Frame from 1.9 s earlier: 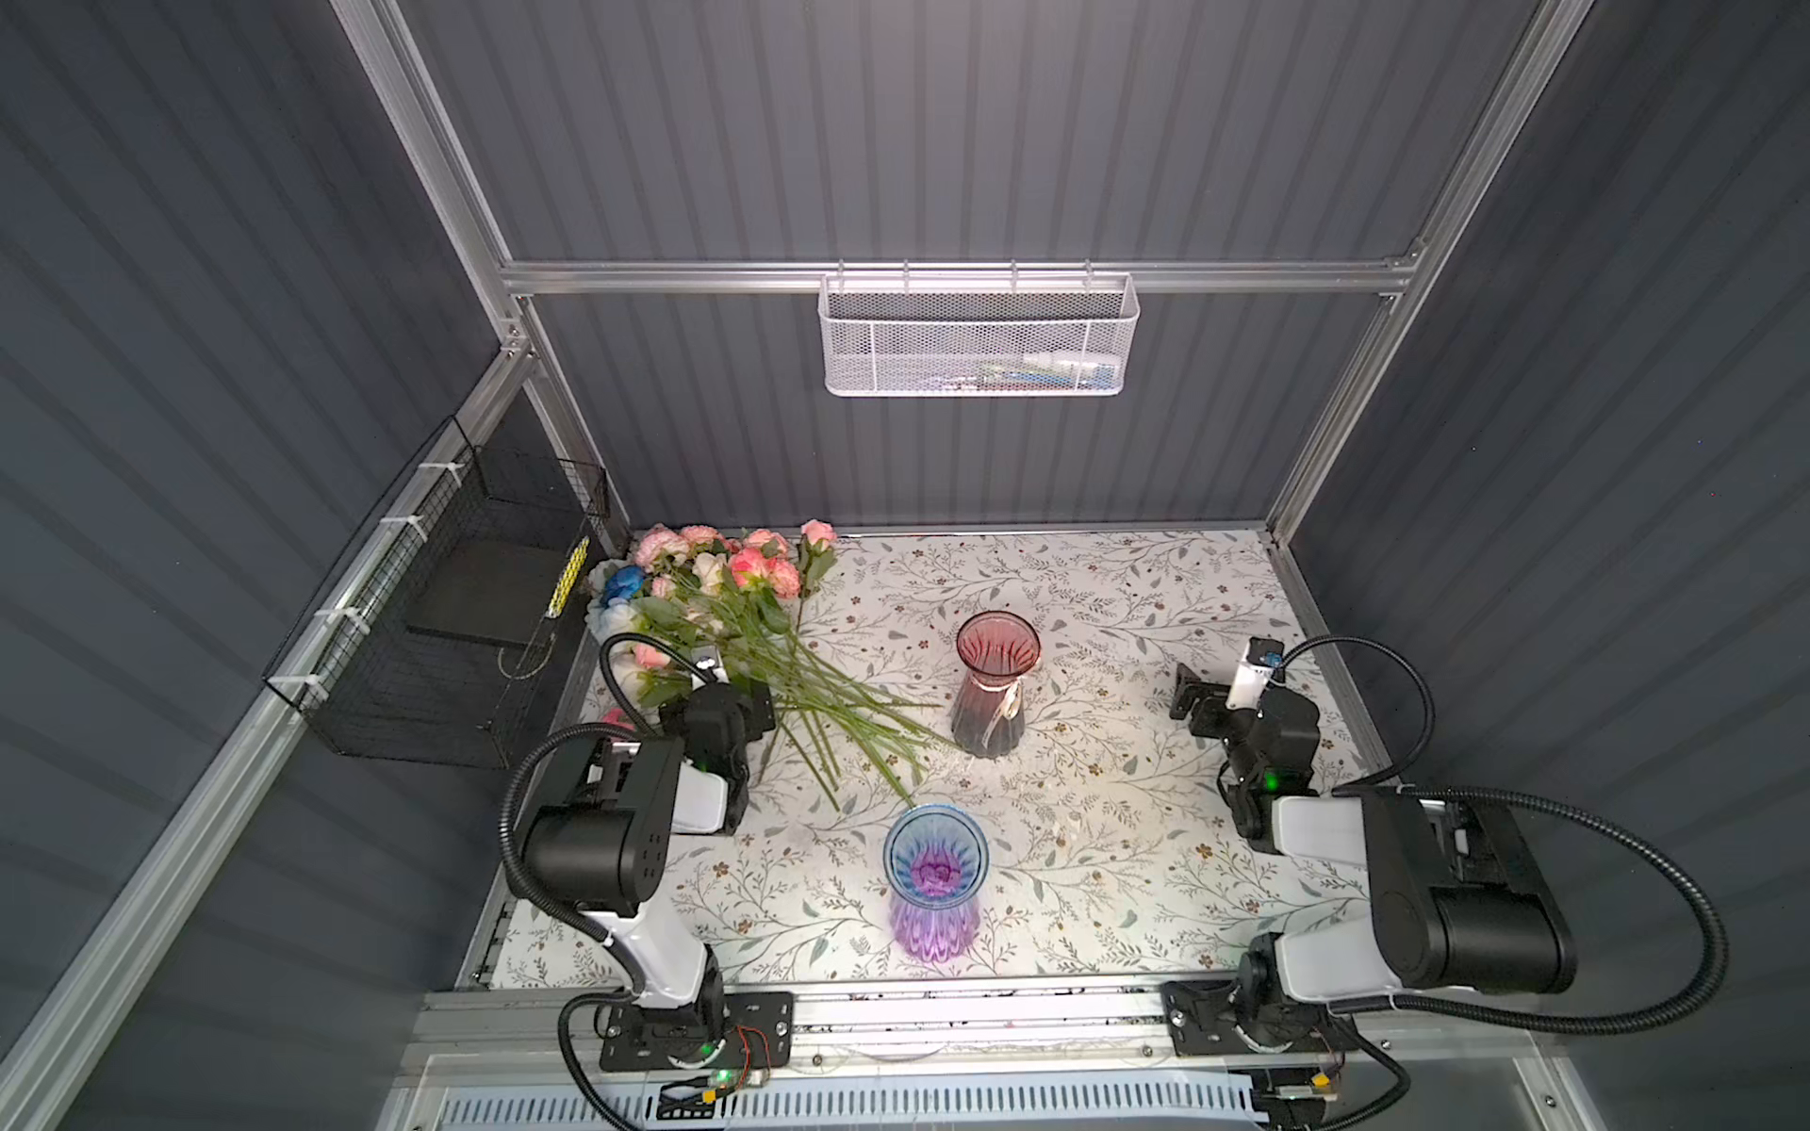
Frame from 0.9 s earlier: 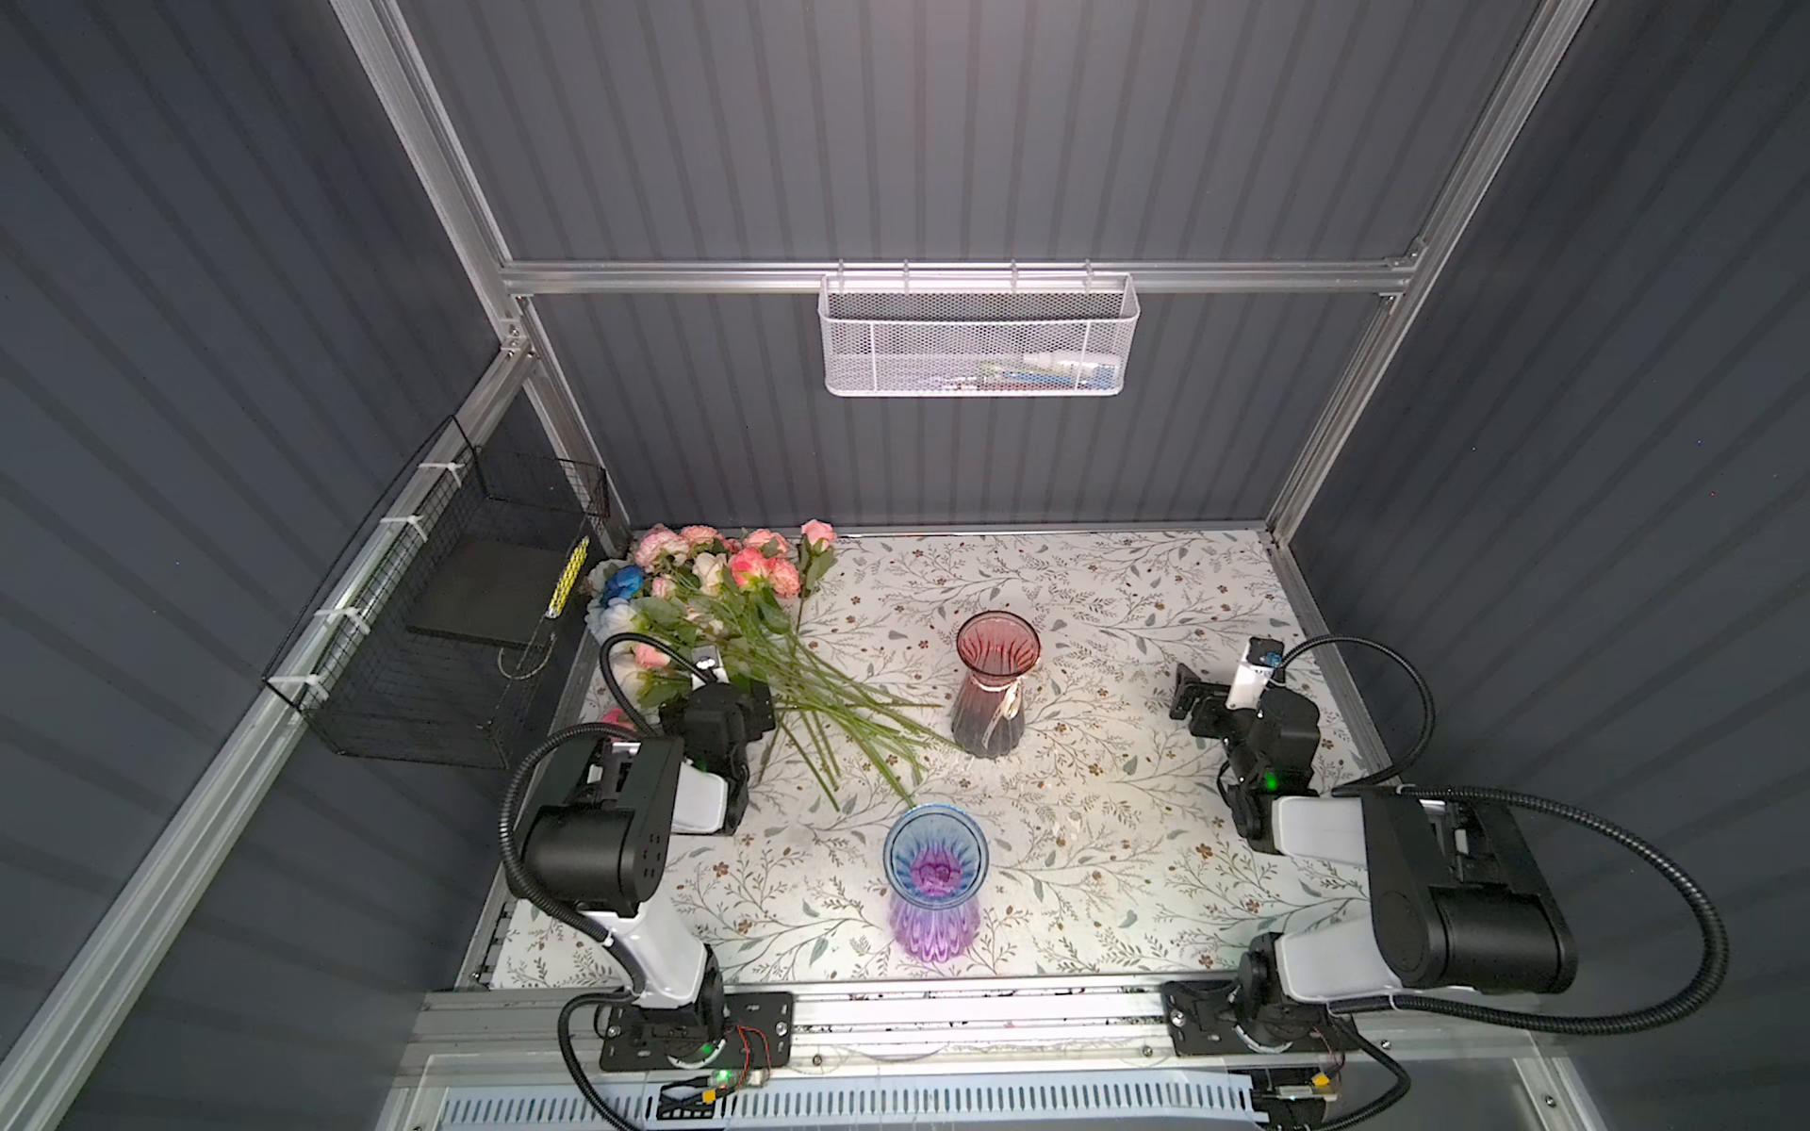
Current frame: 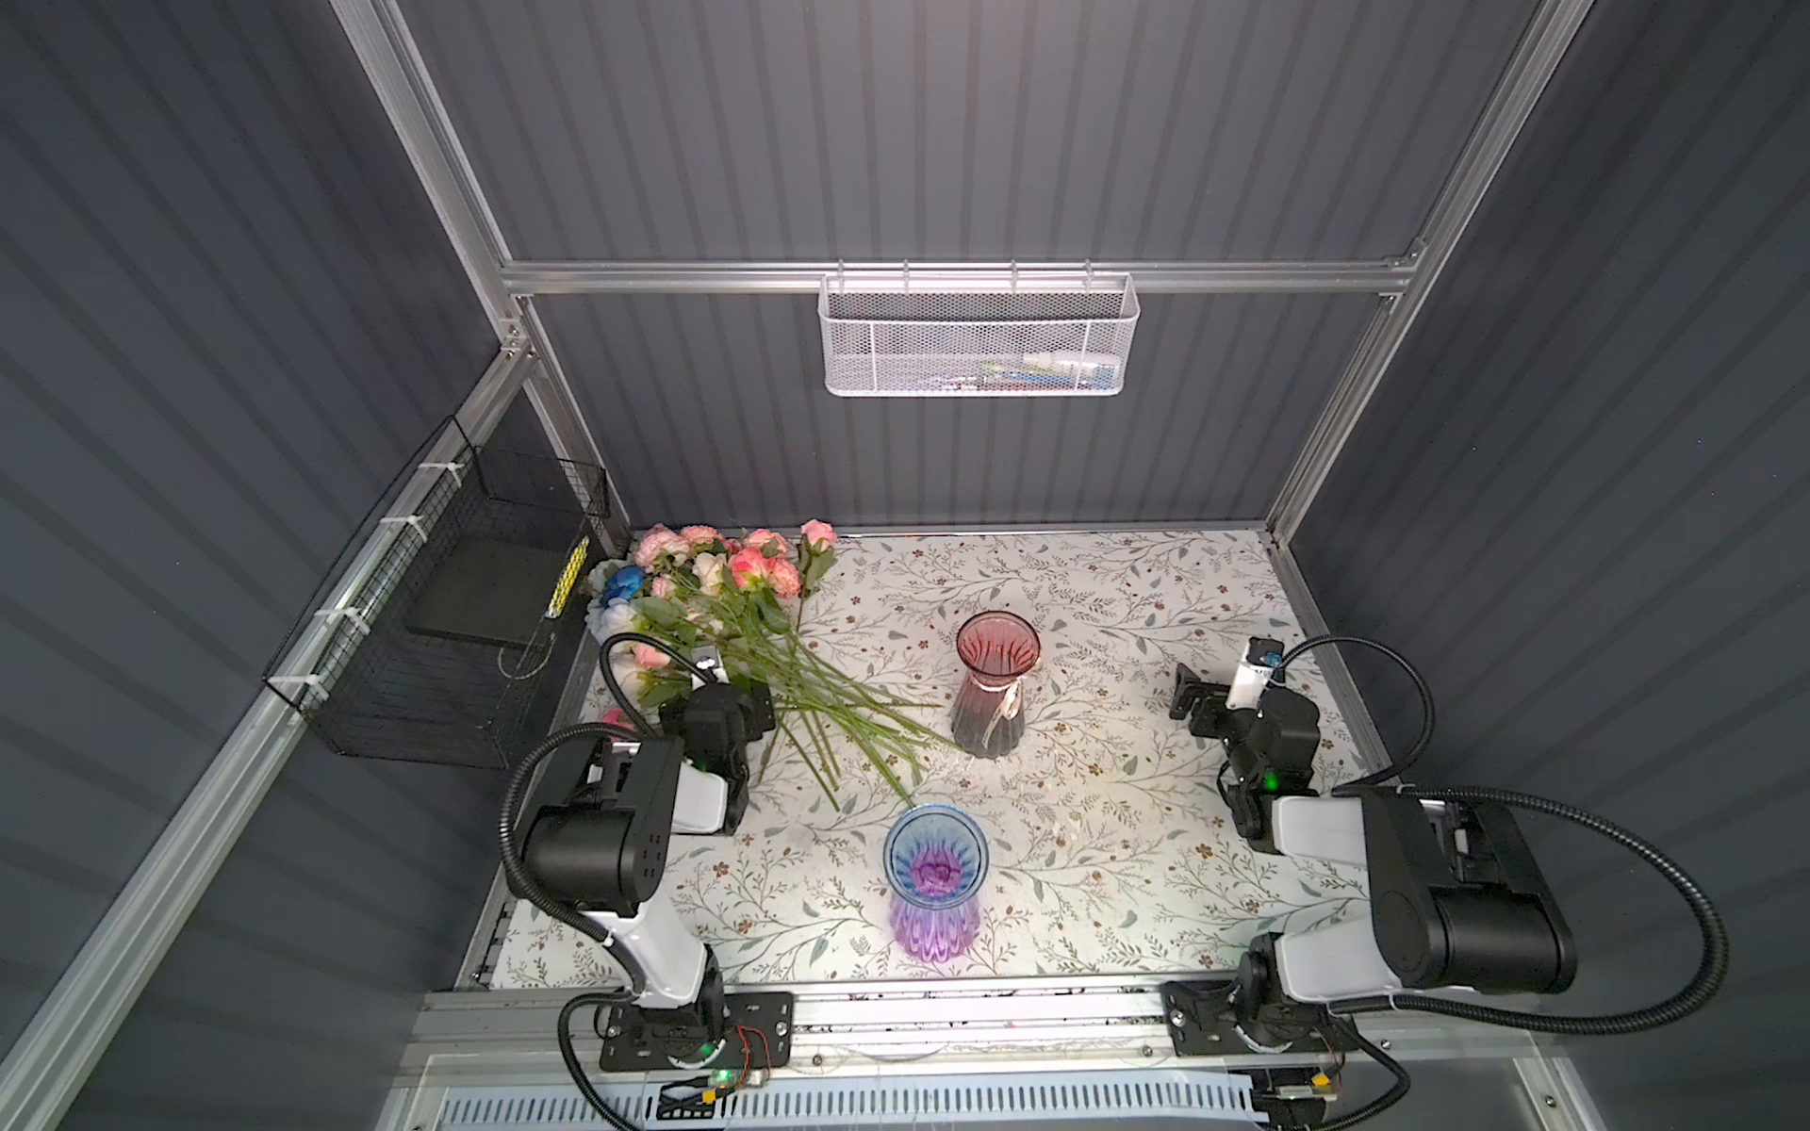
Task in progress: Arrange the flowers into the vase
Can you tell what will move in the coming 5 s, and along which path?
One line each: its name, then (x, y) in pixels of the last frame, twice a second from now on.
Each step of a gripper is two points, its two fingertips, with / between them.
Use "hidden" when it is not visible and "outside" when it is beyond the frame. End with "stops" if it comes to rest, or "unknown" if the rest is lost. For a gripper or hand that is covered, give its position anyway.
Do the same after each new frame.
red glass vase with ribbon: (993, 681) (993, 681) (993, 681) (993, 681) (993, 681) (993, 681) (1024, 667) (1117, 637) (1139, 631) stops
robot's left gripper: (683, 695)/(751, 681) (659, 662)/(729, 639) (690, 640)/(737, 590) (786, 633)/(831, 595) (880, 659)/(923, 649) (864, 693)/(911, 689) (861, 694)/(909, 691) (857, 698)/(906, 697) (839, 710)/(907, 709) (820, 700)/(889, 699) (821, 705)/(891, 704)
robot's right gripper: (1178, 669)/(1245, 676) (1201, 631)/(1272, 646) (1241, 619)/(1290, 665) (1164, 624)/(1203, 662) (1042, 613)/(1080, 619) (1008, 633)/(1036, 631) (1048, 623)/(1055, 624) (1159, 593)/(1166, 596) (1145, 568)/(1190, 582) (977, 742)/(1012, 719) (951, 826)/(976, 799)

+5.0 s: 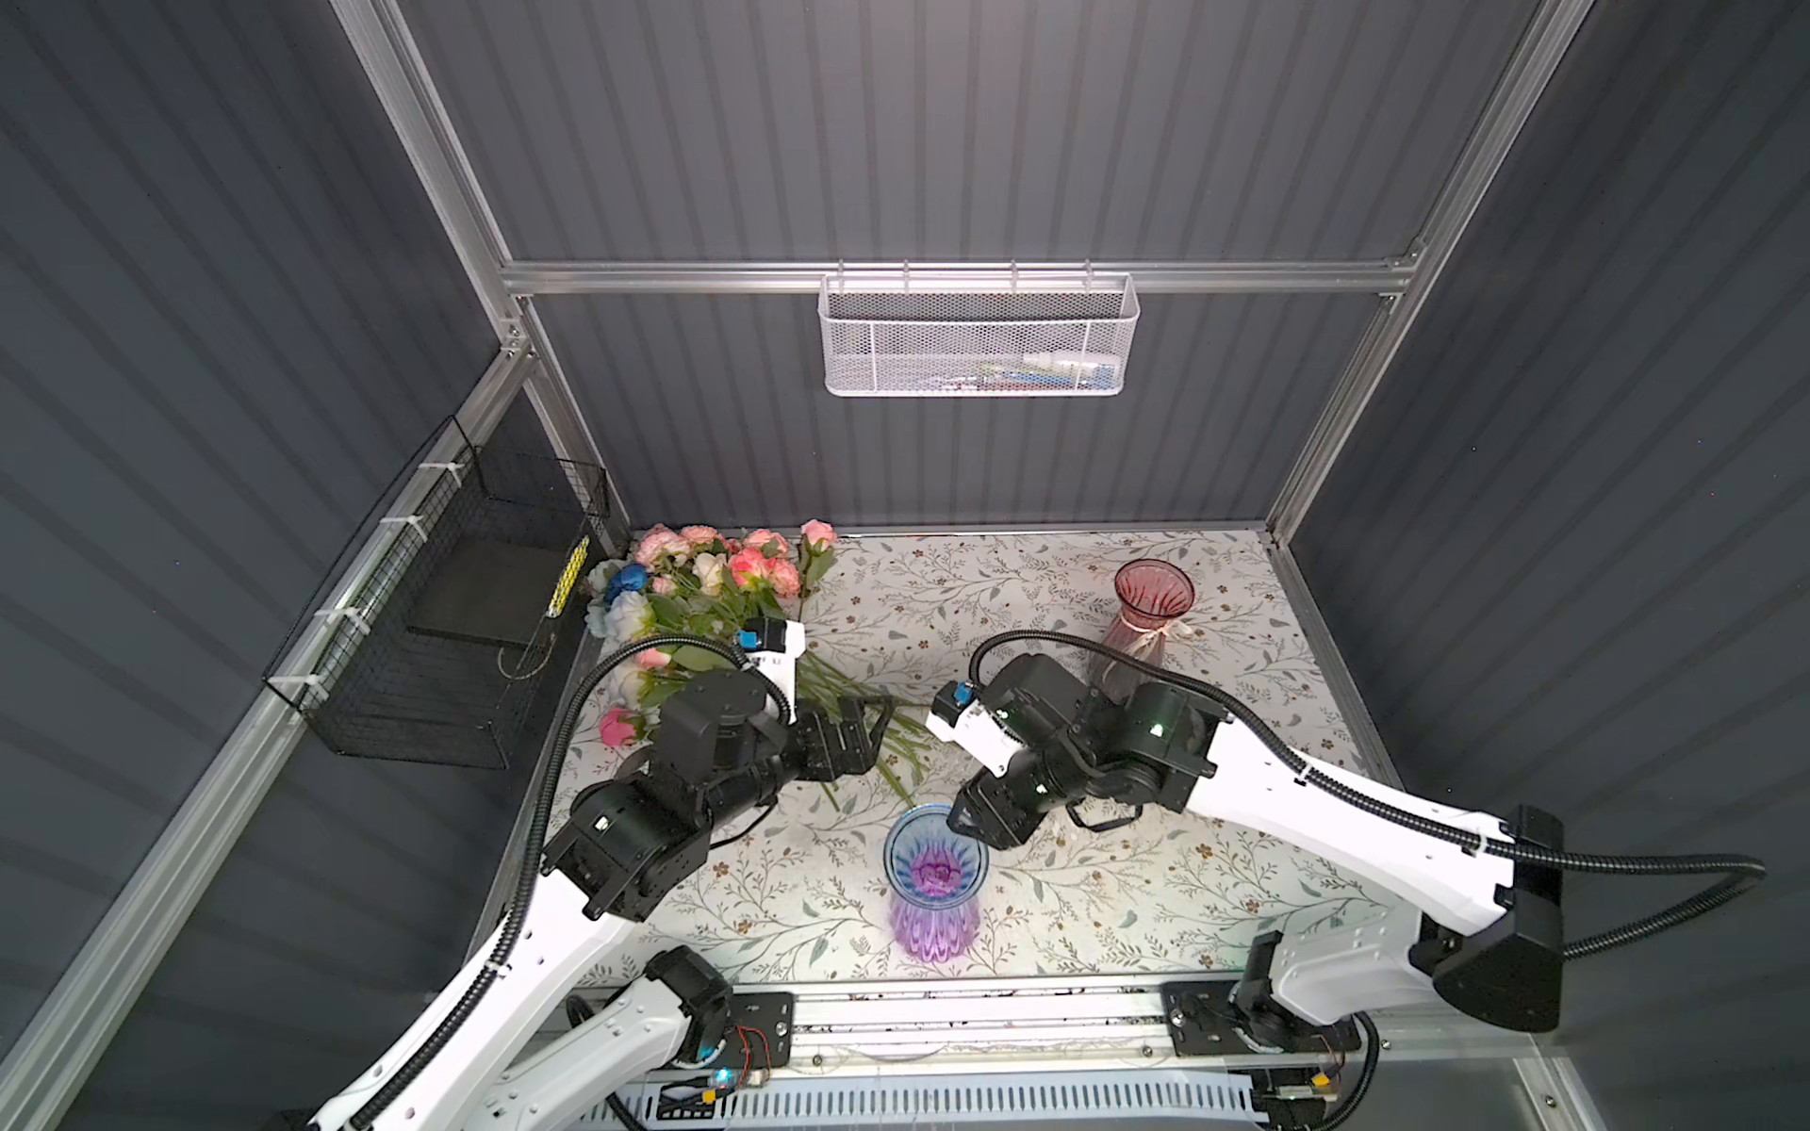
blue and purple glass vase: (936, 882) (945, 877) (1013, 772) (995, 693) (946, 716) (956, 719) stops
robot's left gripper: (821, 705)/(891, 704) (821, 706)/(891, 705) (819, 711)/(890, 710) (810, 714)/(882, 714) (805, 715)/(877, 715) (808, 715)/(881, 715) (808, 715)/(881, 714) (793, 707)/(849, 701) (786, 681)/(828, 665) (793, 691)/(821, 676) (815, 653)/(817, 651)
robot's right gripper: (951, 826)/(976, 799) (956, 825)/(961, 819) (1035, 729)/(1041, 727) (1014, 653)/(1020, 653) (939, 679)/(945, 677) (979, 675)/(985, 674) (968, 679)/(983, 675) (988, 657)/(1026, 646) (1039, 682)/(1072, 671) (1063, 693)/(1096, 678) (1064, 700)/(1099, 686)

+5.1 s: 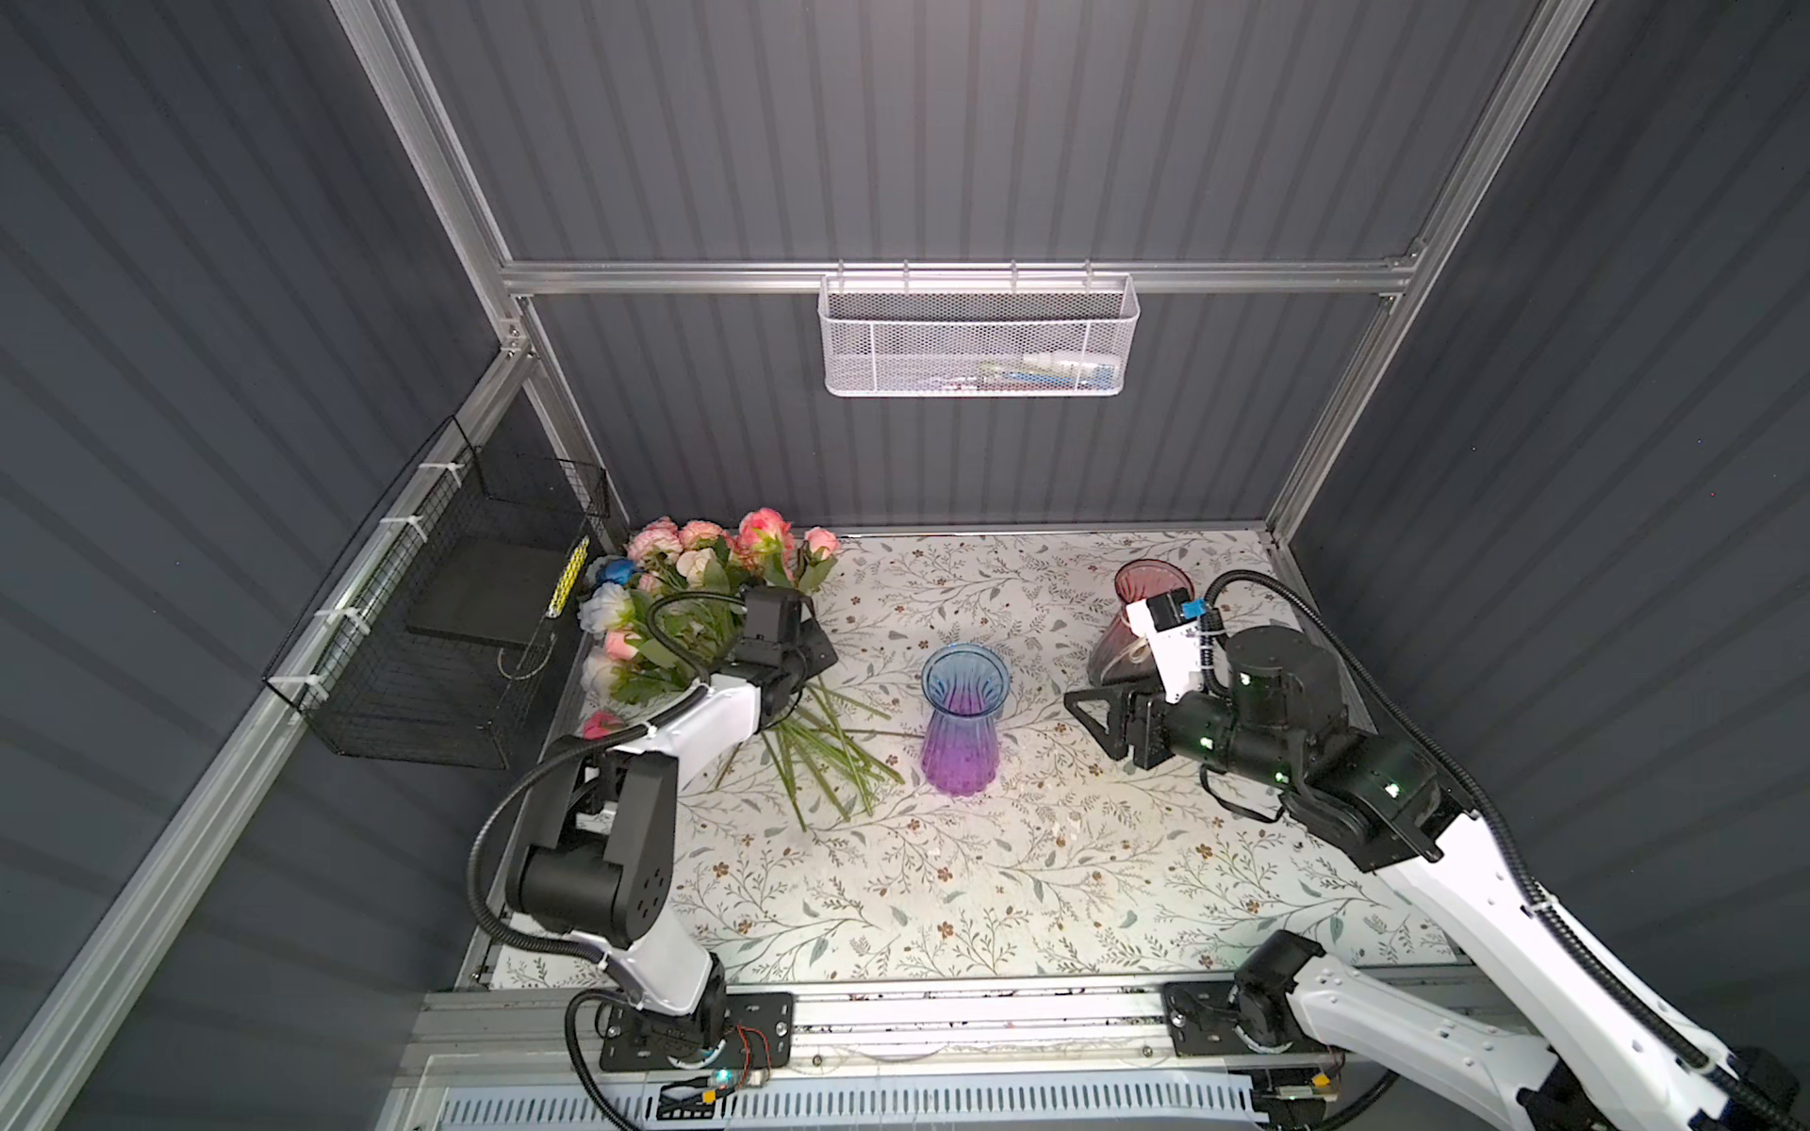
coral pink rose: (795, 628) (837, 430) (956, 410) (961, 490) (966, 569) (967, 585) stops
white rose: (696, 681) (696, 681) (696, 681) (696, 681) (696, 681) (696, 681) (696, 681) (696, 681) (697, 681) (702, 674) (715, 646)
robot's left gripper: (812, 641)/(815, 640) (851, 479)/(856, 478) (961, 465)/(965, 466) (975, 549)/(980, 549) (958, 579)/(987, 583) (880, 559)/(954, 568) (750, 649)/(785, 634) (724, 697)/(743, 680) (720, 679)/(736, 664) (720, 675)/(723, 673) (716, 625)/(719, 623)
robot's right gripper: (1066, 699)/(1101, 686) (1069, 698)/(1105, 684) (1081, 698)/(1116, 683) (1088, 694)/(1128, 678) (1081, 689)/(1140, 669) (1086, 684)/(1147, 669) (1078, 691)/(1129, 683) (1088, 686)/(1138, 679) (1099, 688)/(1149, 681) stops

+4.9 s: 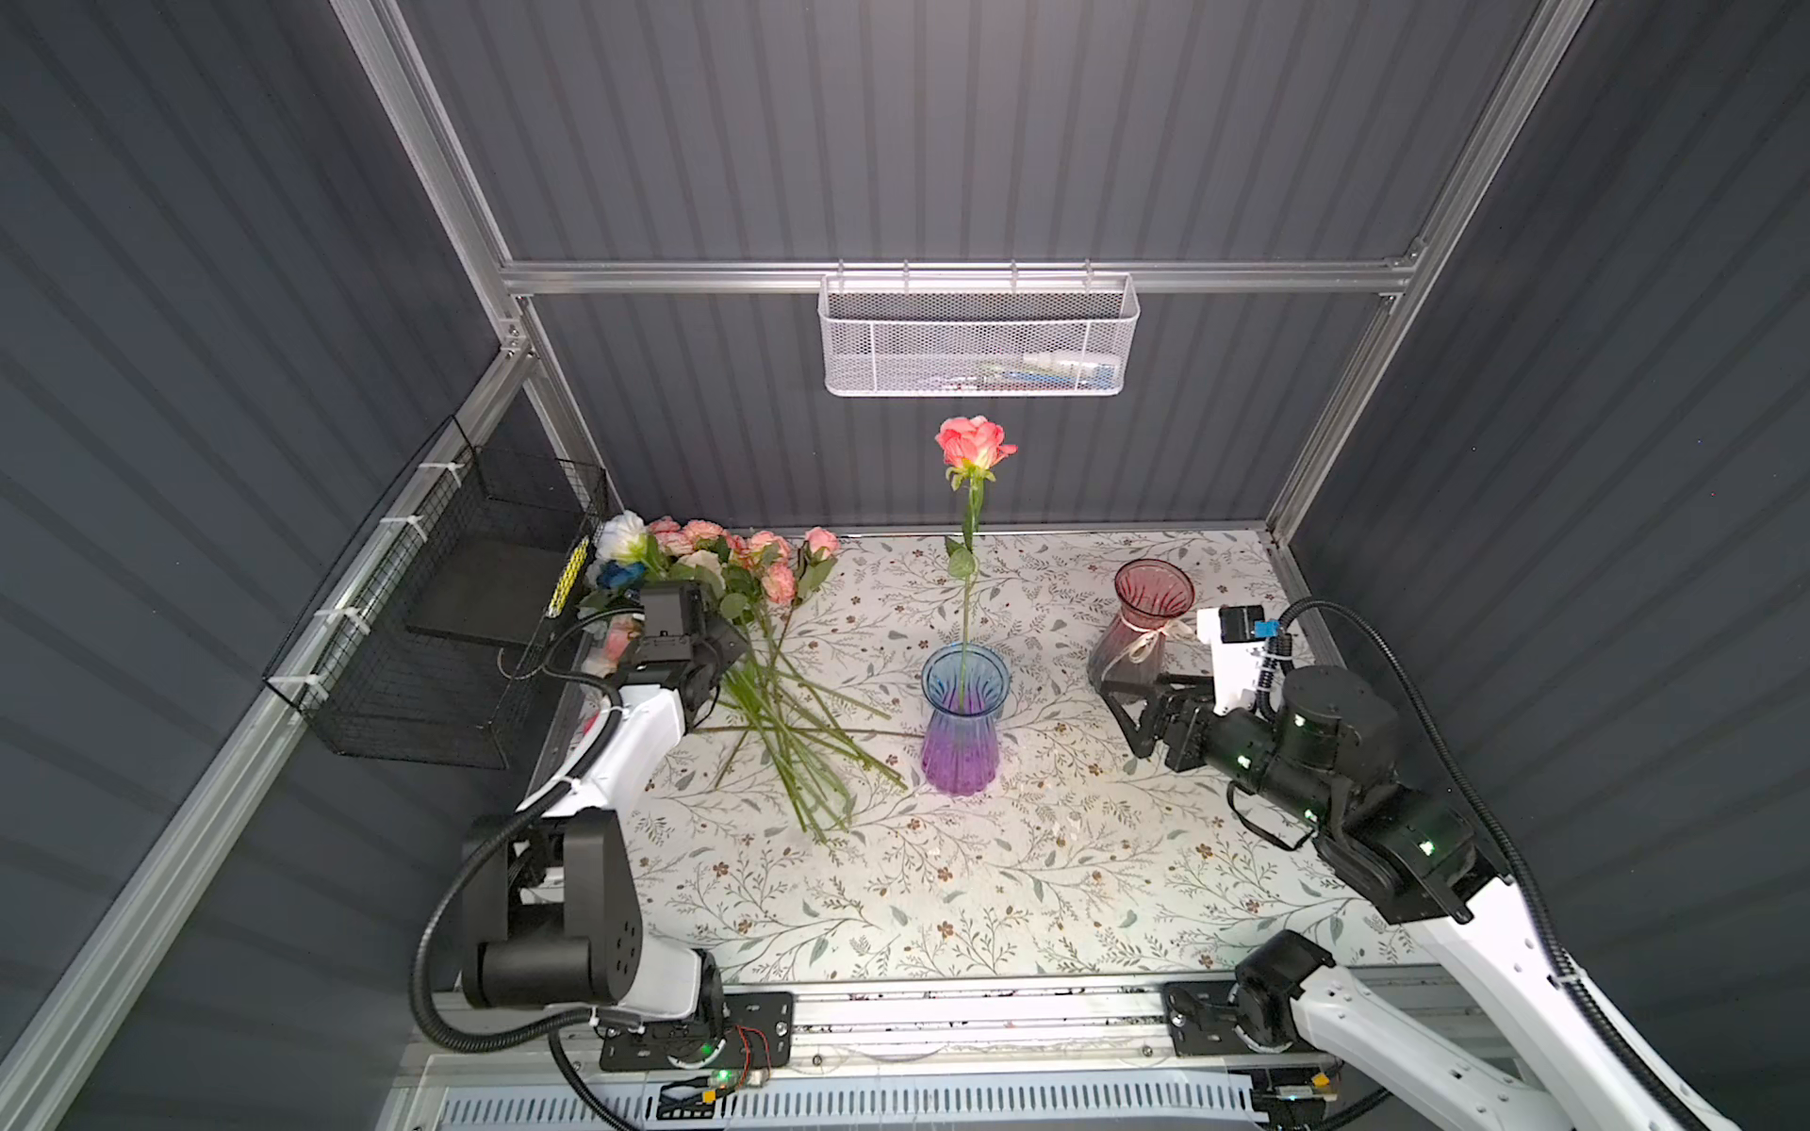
coral pink rose: (967, 585) (967, 585) (967, 585) (967, 585) (967, 585) (967, 585) (967, 585) (933, 585) stops
white rose: (707, 656) (749, 607) (792, 558) (834, 509) (893, 500) (951, 490) (1010, 481) (1001, 582) stops
robot's left gripper: (714, 639)/(717, 636) (759, 555)/(762, 553) (814, 525)/(816, 525) (843, 541)/(844, 542) (844, 543)/(852, 558) (756, 565)/(798, 582) (753, 629)/(802, 621) (750, 655)/(801, 630) (773, 707)/(800, 686) (772, 724)/(789, 710) (773, 720)/(784, 711)
robot's right gripper: (1103, 686)/(1155, 680) (1090, 695)/(1130, 681) (956, 722)/(974, 682) (846, 675)/(863, 650) (842, 659)/(843, 657) (983, 600)/(985, 598) (965, 581)/(968, 580) (979, 626)/(1015, 606) (1046, 666)/(1075, 647) (1069, 688)/(1098, 670) (1073, 688)/(1103, 670)

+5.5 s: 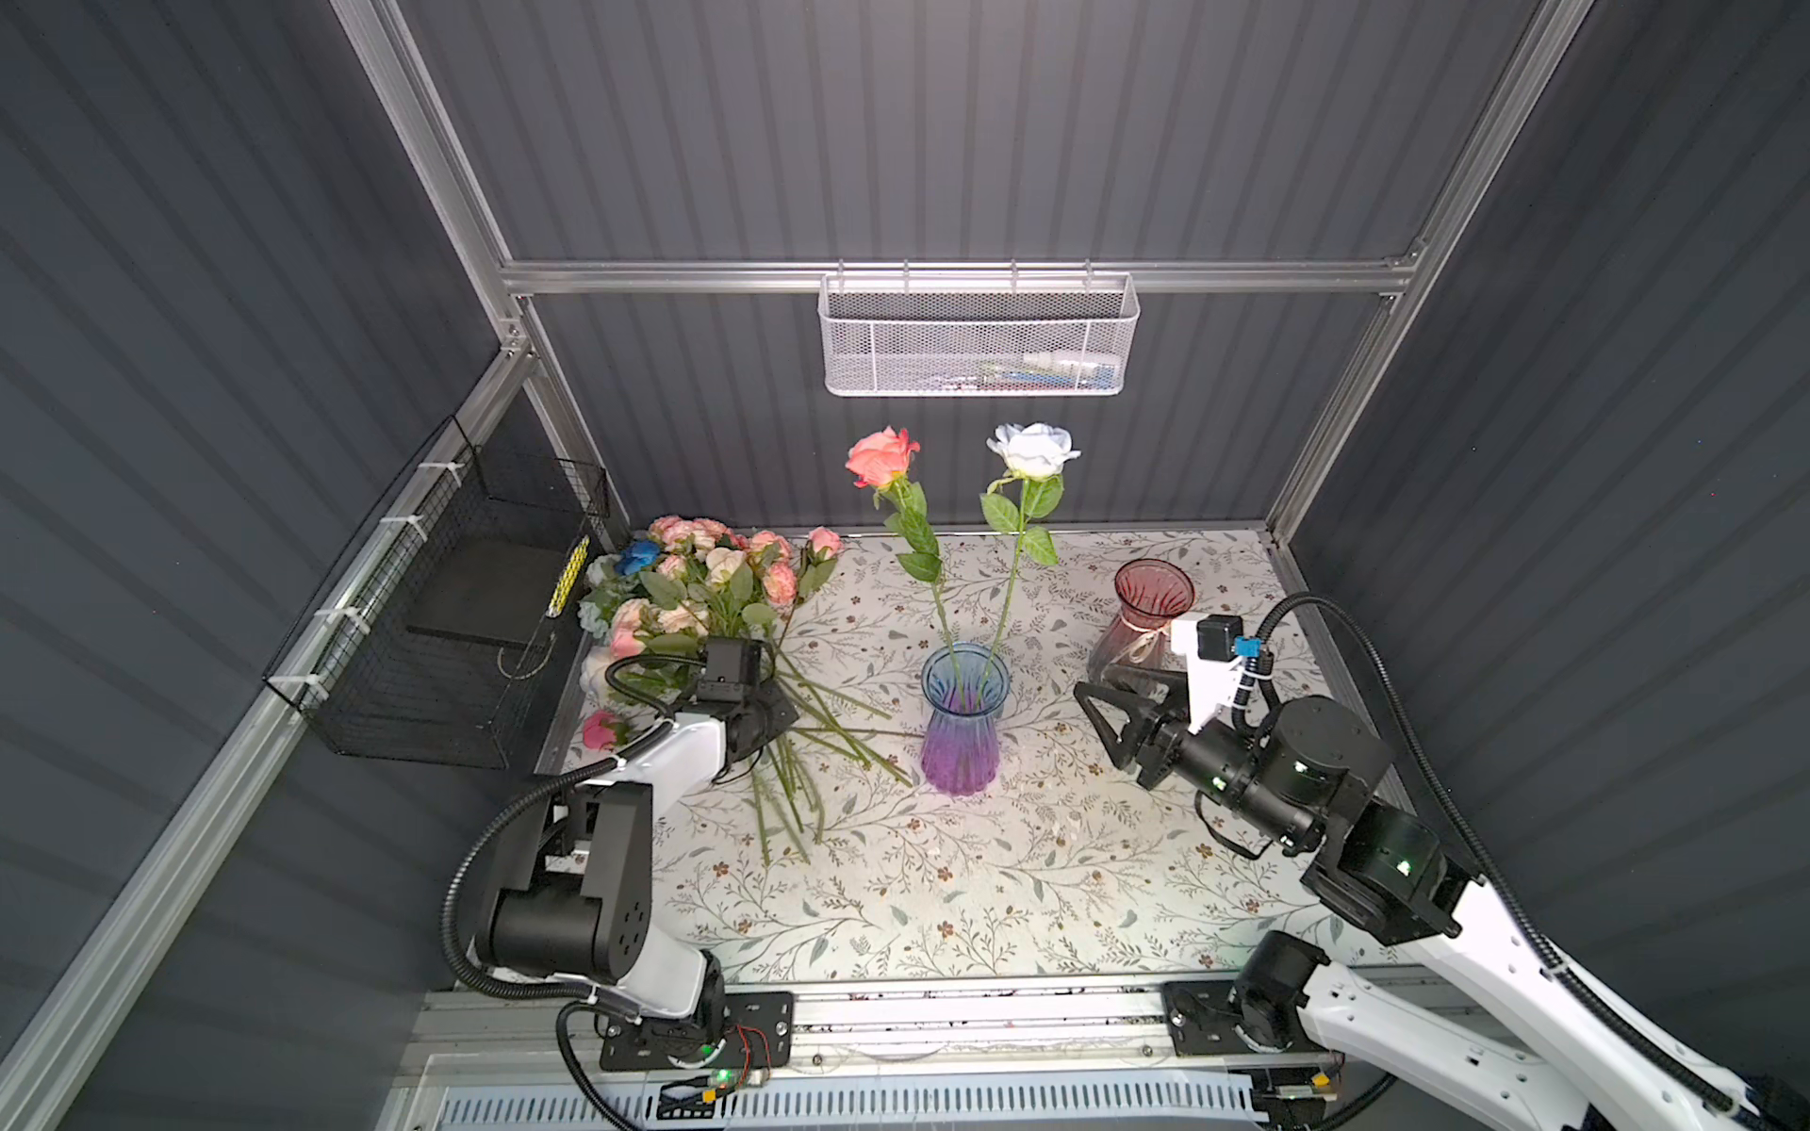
blue rose: (713, 656) (718, 660) (724, 665) (727, 667) (727, 667) (727, 667) (727, 667) (724, 662) (721, 597) (728, 477) (829, 425)
robot's left gripper: (773, 715)/(776, 713) (771, 684)/(778, 679) (768, 698)/(793, 680) (786, 690)/(805, 673) (789, 678)/(806, 663) (753, 682)/(769, 667) (756, 699)/(767, 689) (762, 703)/(764, 701) (744, 640)/(746, 638) (781, 589)/(783, 588) (823, 656)/(824, 658)
robot's right gripper: (1076, 687)/(1106, 670) (1075, 688)/(1107, 670) (1074, 693)/(1105, 675) (1074, 695)/(1105, 677) (1072, 693)/(1104, 676) (1076, 696)/(1108, 679) (1080, 696)/(1112, 678) (1080, 695)/(1112, 678) (1081, 694)/(1113, 677) (1086, 671)/(1109, 645) (894, 626)/(909, 591)

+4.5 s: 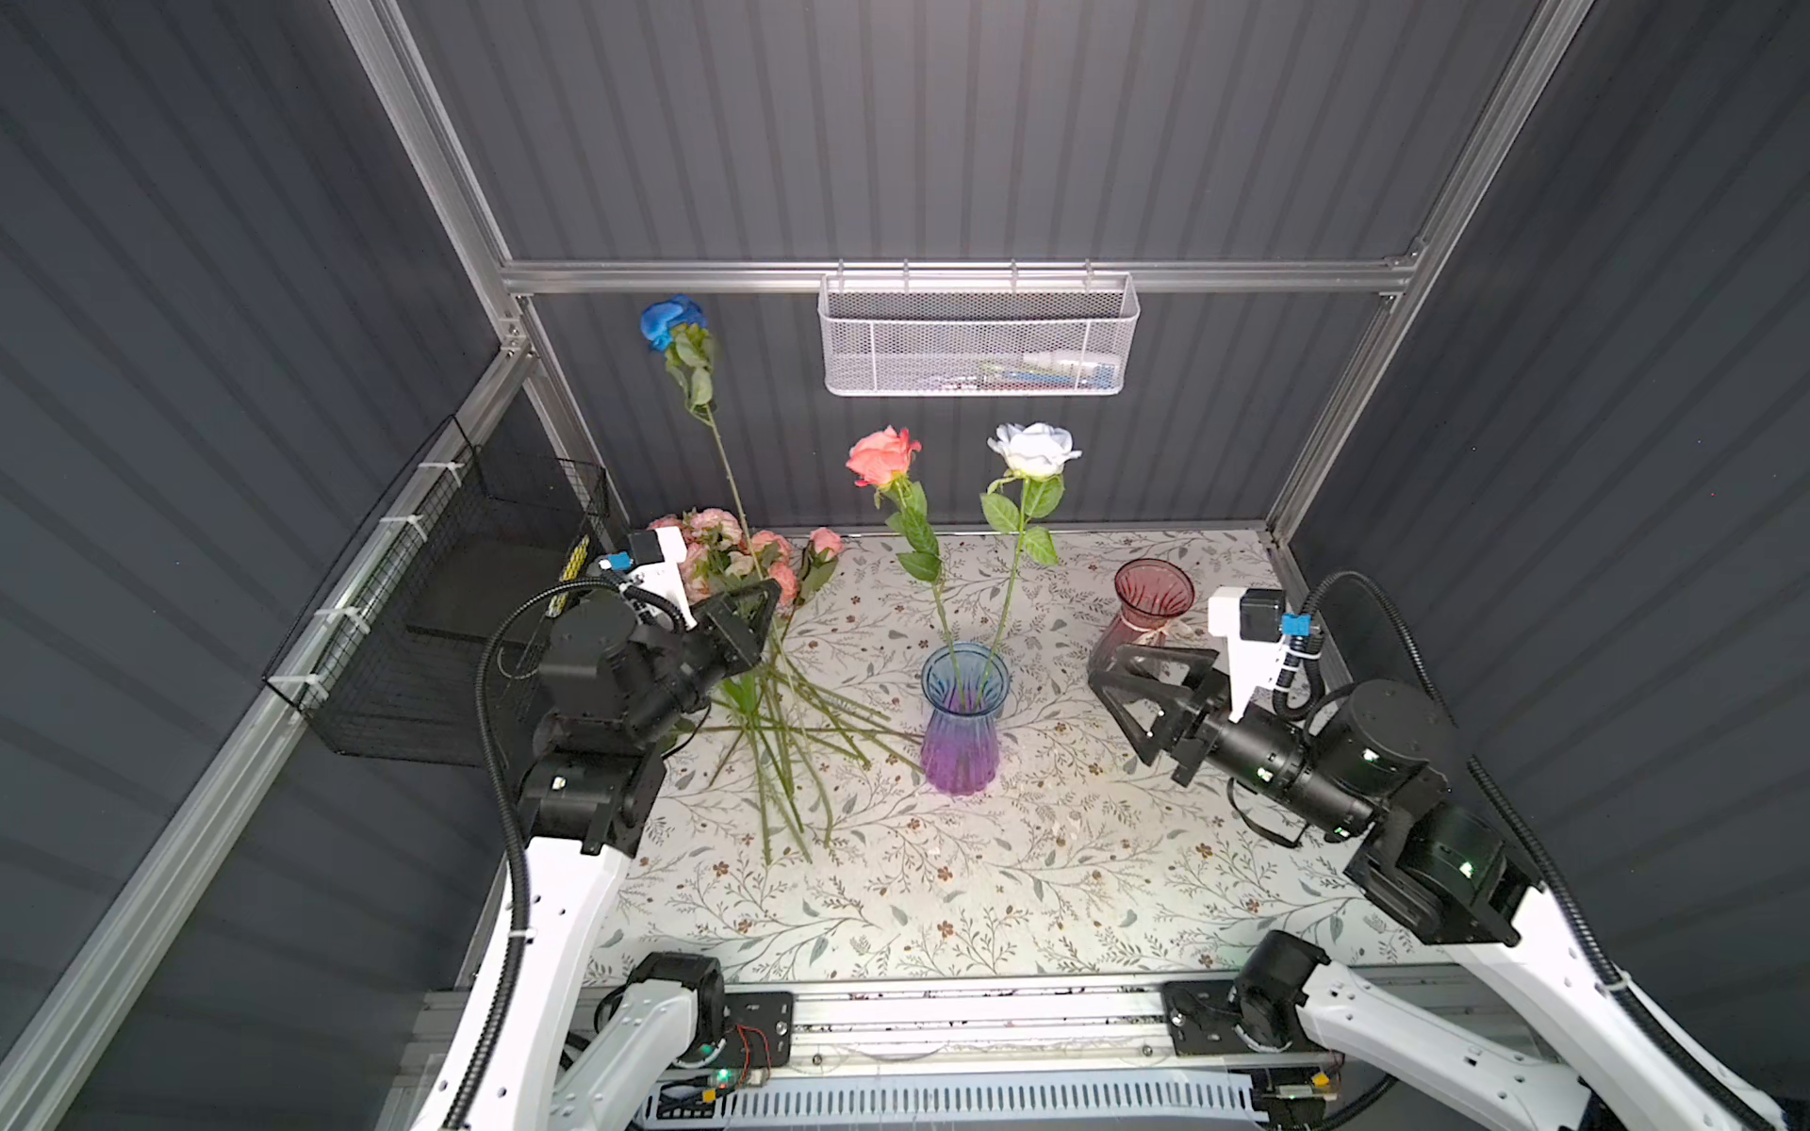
blue rose: (721, 481) (822, 429) (859, 425) (878, 434) (898, 442) (1006, 435) (1122, 430) (1024, 527) (983, 557) (956, 571) (950, 568)
robot's left gripper: (777, 588)/(779, 587) (821, 651)/(822, 653) (839, 700)/(839, 703) (841, 705)/(841, 708) (841, 705)/(842, 708) (832, 660)/(849, 714) (770, 637)/(819, 657) (761, 649)/(814, 657) (763, 659)/(816, 661) (753, 691)/(804, 670) (769, 720)/(796, 703)
robot's right gripper: (1088, 675)/(1112, 651) (904, 629)/(918, 594) (851, 567)/(855, 529) (856, 589)/(861, 554) (850, 564)/(859, 532) (877, 560)/(878, 559) (1031, 500)/(1032, 498) (976, 541)/(978, 540) (973, 602)/(1008, 581) (1046, 662)/(1072, 636) (1059, 683)/(1083, 658)

